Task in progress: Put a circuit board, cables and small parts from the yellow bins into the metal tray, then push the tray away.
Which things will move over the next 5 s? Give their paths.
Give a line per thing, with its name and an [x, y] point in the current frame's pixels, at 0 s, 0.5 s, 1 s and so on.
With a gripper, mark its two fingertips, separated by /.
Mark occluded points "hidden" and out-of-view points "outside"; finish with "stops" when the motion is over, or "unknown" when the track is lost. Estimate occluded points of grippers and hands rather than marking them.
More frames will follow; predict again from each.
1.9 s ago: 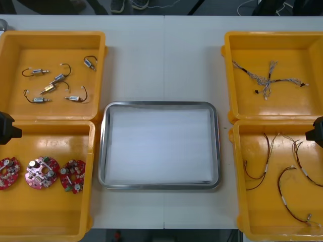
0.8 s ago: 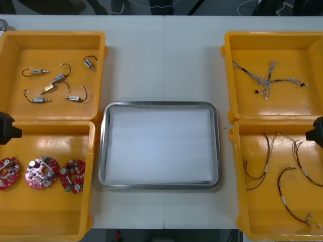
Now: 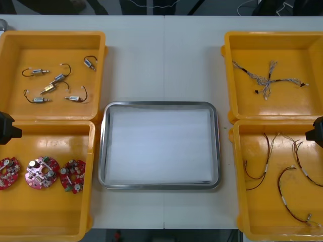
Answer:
round red circuit board: [5, 173] [5, 173] [5, 173] [5, 173] [5, 173] [5, 173] [5, 173] [5, 173] [5, 173] [3, 168] [6, 159]
robot's left gripper: [18, 135]/outside [18, 135]/outside [18, 137]/outside [16, 142]/outside [12, 147]/outside [13, 150]/outside [17, 154]/outside [18, 160]/[1, 166] [17, 164]/[7, 167] [13, 166]/[8, 168] outside
robot's right gripper: [307, 137]/outside [304, 138]/outside [303, 138]/[322, 138] [305, 138]/outside [314, 146]/outside [316, 154]/outside [310, 165]/outside [302, 173]/[316, 167] [299, 179]/[314, 173] [298, 181]/[313, 175] [298, 182]/[313, 177]

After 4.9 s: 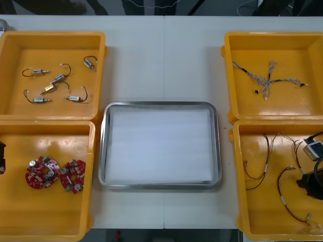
round red circuit board: [0, 162] [28, 143] [61, 150] [95, 157] [117, 161] [123, 161] [126, 160] stops
red, black and yellow cable: [301, 162] [301, 162] hidden hidden hidden [316, 126] [306, 132] [296, 133] [279, 131] [239, 127] [207, 130]
robot's left gripper: outside [40, 135]/[34, 135] [97, 137]/[91, 137] [126, 152]/[121, 151] [130, 158]/[125, 157] [138, 157]/[131, 156] [141, 156]/[125, 152] [127, 129]/[109, 129] [88, 96]/[69, 101] [52, 77]/[34, 85] [40, 63]/[24, 72]
robot's right gripper: [298, 182]/[312, 177] [297, 181]/[311, 176] [306, 178]/[306, 178] outside outside outside [309, 144]/[310, 144] [307, 145]/[307, 145] [286, 137]/[287, 137] [244, 131]/[244, 131] [206, 136]/[206, 136]

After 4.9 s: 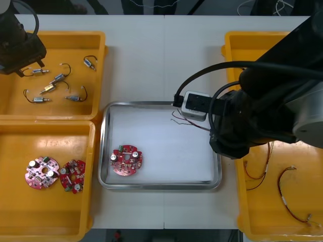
red, black and yellow cable: [207, 130] hidden hidden [177, 157] stops
small silver solenoid with wire: [36, 72] [36, 72] [36, 72] [36, 72] [36, 73] [35, 74] [32, 63] [62, 61] [103, 84] [117, 108] hidden
robot's left gripper: [40, 66]/[24, 75] [34, 56]/[22, 67] [34, 59]/[24, 69] [47, 70]/[36, 80] [44, 75]/[39, 80] [41, 77]/[38, 80] [38, 65]/[35, 68] [66, 55]/[61, 57] [115, 86]/[110, 87] [126, 121]/[121, 121] [129, 128]/[125, 128]
robot's right gripper: [212, 133]/[212, 133] [188, 145]/[188, 144] [187, 157]/[187, 156] [189, 161]/[189, 160] [186, 171]/[187, 154] [201, 150]/[205, 133] [216, 111]/[225, 95] [264, 91]/[278, 77] [299, 80]/[316, 70] [305, 90]/[322, 82] [310, 96]/outside

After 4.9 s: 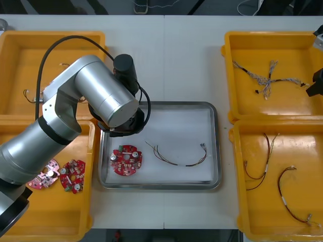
robot's left gripper: [129, 128]/[125, 128] [135, 128]/[119, 128] [133, 123]/[115, 124] [99, 84]/[82, 91] [59, 74]/[42, 83] [42, 80]/[28, 91] [39, 84]/[27, 95] [41, 95]/[29, 105] [42, 93]/[30, 104] [43, 95]/[31, 105] [44, 97]/[34, 105]
robot's right gripper: [308, 93]/outside [312, 83]/outside [307, 79]/[319, 70] [305, 76]/[314, 64] [292, 77]/[299, 65] [285, 81]/[293, 70] [282, 83]/[290, 72] [284, 83]/[292, 73] [285, 80]/[294, 70] [279, 83]/[287, 73] [277, 83]/[286, 72]

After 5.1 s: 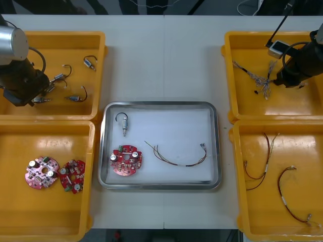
small silver solenoid with wire: [37, 99] [37, 100] [38, 96] [39, 89] [51, 71] [77, 74] [83, 76] stops
grey twisted wire bundle: [281, 82] [283, 82] [283, 82] [283, 83] [282, 83] [280, 81] [283, 76] [293, 66] [295, 61] [297, 52] [298, 40]
grey twisted wire bundle: [249, 74] [249, 74] [249, 74] [249, 74] [249, 74] [249, 74] [251, 72] [255, 70] [256, 72] [258, 70] [260, 64]
robot's left gripper: [44, 97]/[34, 105] [40, 100]/[38, 102] [41, 100]/[38, 102] [40, 89]/[37, 92] [52, 72]/[48, 74] [79, 71]/[75, 73] [83, 72]/[79, 74] stops
robot's right gripper: [275, 83]/[283, 73] [280, 85]/[288, 74] [280, 87]/[288, 77] [282, 89]/[290, 78] [282, 86]/[288, 78] [284, 81]/[284, 81] [288, 78]/[288, 78] [310, 65]/[310, 65] [314, 59]/[314, 59] [311, 50]/[311, 50] [312, 37]/[312, 37]

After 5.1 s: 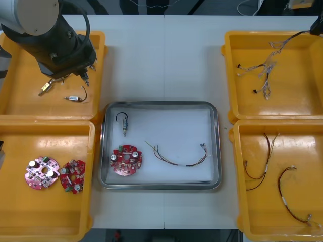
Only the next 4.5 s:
grey twisted wire bundle: [299, 37] [296, 31] [293, 24] [293, 33] [293, 57] [290, 72] [293, 70] [284, 56] [267, 37] [240, 43]
grey twisted wire bundle: [260, 63] [258, 61] [255, 59] [256, 63] [248, 90] stops
robot's right gripper: [312, 34]/[312, 34] [310, 23]/[310, 23] [307, 19]/[307, 19] [306, 28]/[306, 27] [308, 59]/[308, 58] [298, 71]/[298, 71] [305, 77]/[305, 77] [301, 51]/[301, 51] [286, 28]/[286, 28] [256, 37]/[256, 37]

